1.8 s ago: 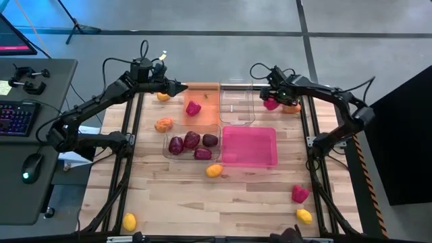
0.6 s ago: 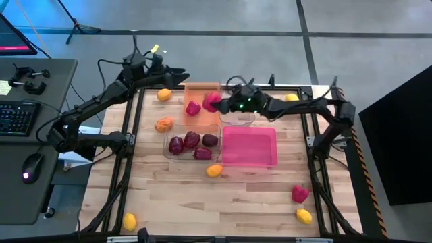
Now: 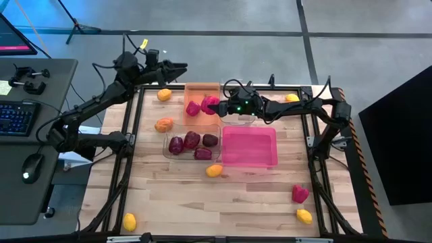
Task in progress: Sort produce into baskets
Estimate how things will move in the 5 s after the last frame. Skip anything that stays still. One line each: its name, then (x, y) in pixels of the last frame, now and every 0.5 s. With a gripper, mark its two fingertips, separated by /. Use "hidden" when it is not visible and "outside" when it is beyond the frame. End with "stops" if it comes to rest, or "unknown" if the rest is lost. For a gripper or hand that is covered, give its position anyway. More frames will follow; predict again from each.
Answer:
robot's left gripper: (188, 65)/(187, 69) (189, 66)/(188, 71) (189, 66)/(188, 70) (192, 69)/(192, 74) (203, 83)/(203, 86) (203, 101)/(196, 108) (206, 114)/(197, 122) (207, 111)/(200, 119) stops
robot's right gripper: (208, 106)/(216, 103) (208, 107)/(216, 103) (210, 99)/(217, 95) (236, 94)/(244, 88) (255, 135)/(263, 125) (275, 167)/(291, 163) (295, 192)/(315, 190) (292, 195)/(312, 193) (293, 196)/(313, 195) (289, 195)/(308, 194) (288, 191)/(307, 189)

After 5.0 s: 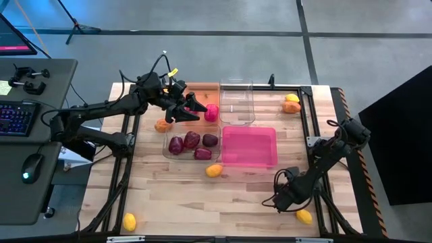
pink bell pepper: hidden hidden hidden hidden hidden (256, 165) (216, 122) (207, 108) (205, 111) (202, 118) (200, 119)
robot's left gripper: (208, 111)/(200, 118) (208, 111)/(201, 118) (208, 111)/(201, 118) (208, 111)/(201, 118) (207, 110)/(200, 117) (191, 94)/(178, 102) (194, 116)/(181, 123) (178, 129)/(161, 140) (179, 126)/(165, 138) (180, 127)/(167, 139) (182, 129)/(170, 142)
robot's right gripper: (288, 191)/(307, 189) (282, 191)/(301, 188) (280, 193)/(297, 188) (284, 197)/(303, 194) (289, 199)/(299, 195) (253, 166)/(262, 161) (210, 120)/(218, 113) (201, 111)/(208, 107) (201, 109)/(208, 106) (200, 106)/(210, 101) (226, 113)/(236, 104)

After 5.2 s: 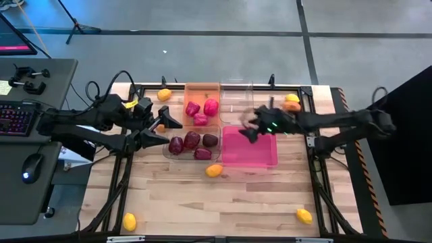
yellow lemon: (304, 216) (304, 216) (304, 216) (304, 216) hidden (305, 217) hidden hidden (245, 141) (237, 146) hidden
robot's left gripper: (182, 128)/(170, 141) (185, 124)/(173, 138) (185, 123)/(174, 137) (185, 123)/(174, 137) (185, 124)/(174, 137) (185, 124)/(174, 137) (185, 117)/(176, 130) (171, 99)/(164, 113) (172, 96)/(166, 110) (174, 100)/(169, 113) (176, 105)/(170, 118)
robot's right gripper: (238, 130)/(248, 122) (254, 143)/(256, 139) (247, 159)/(249, 154) (278, 216)/(291, 205) (300, 221)/(315, 211) (297, 224)/(309, 212) (301, 218)/(304, 213) (255, 177)/(260, 170) (241, 142)/(247, 137) (238, 143)/(249, 136) (218, 150)/(227, 140)

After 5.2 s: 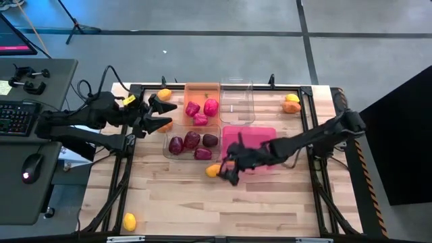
orange-yellow lemon: (214, 171) (214, 171) hidden hidden hidden hidden hidden (246, 157) stops
robot's left gripper: (177, 107)/(172, 119) (178, 107)/(175, 120) (178, 108)/(175, 121) (178, 108)/(175, 121) (178, 108)/(175, 121) (178, 109)/(176, 122) (179, 125)/(175, 137) (158, 190)/(160, 202) (127, 207)/(130, 223) (123, 208)/(125, 225) (133, 210)/(132, 228)
robot's right gripper: (217, 173)/(223, 159) (214, 187)/(215, 168) (213, 185)/(213, 168) (213, 180)/(213, 164) (215, 181)/(215, 170) (229, 157)/(229, 149) (244, 149)/(251, 140) (245, 142)/(253, 132) (246, 137)/(253, 127) stops

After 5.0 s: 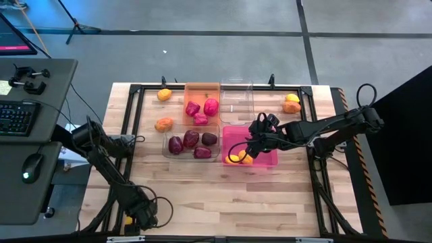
yellow lemon: (130, 221) (133, 220) (171, 176) (225, 152) (239, 138) (233, 145) stops
robot's left gripper: (133, 210)/(132, 228) (137, 212)/(135, 223) (169, 181)/(170, 190) (229, 145)/(230, 154) (242, 135)/(244, 143) (236, 127)/(241, 140) (193, 115)/(198, 131) (162, 114)/(171, 124) (153, 115)/(164, 124) (158, 117)/(168, 126) (155, 116)/(167, 121)
robot's right gripper: (246, 137)/(253, 127) (246, 138)/(253, 128) (247, 139)/(254, 129) (255, 131)/(263, 122) (260, 129)/(268, 120) (262, 126)/(270, 116) (263, 125)/(271, 115) (258, 121)/(267, 114) (246, 134)/(256, 127) stops

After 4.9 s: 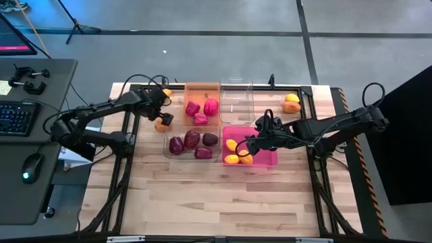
orange oval fruit: (162, 125) (151, 126) (147, 128) (145, 129) (143, 129) (145, 131) (147, 132) (148, 131) (157, 115) (186, 104) (213, 102)
robot's left gripper: (155, 116)/(167, 121) (147, 113)/(160, 118) (146, 115)/(159, 120) (137, 119)/(150, 126) (138, 120)/(153, 123) (136, 121)/(151, 120) (139, 128)/(153, 126) (141, 131)/(155, 130) (151, 111)/(160, 110) (172, 93)/(178, 95) (222, 98)/(229, 103)
robot's right gripper: (246, 136)/(255, 129) (246, 136)/(255, 129) (246, 136)/(254, 129) (246, 135)/(255, 128) (246, 135)/(255, 127) (246, 133)/(255, 126) (246, 133)/(255, 125) (246, 133)/(255, 125) (249, 133)/(257, 126) (254, 119)/(264, 112) (262, 109)/(272, 104)

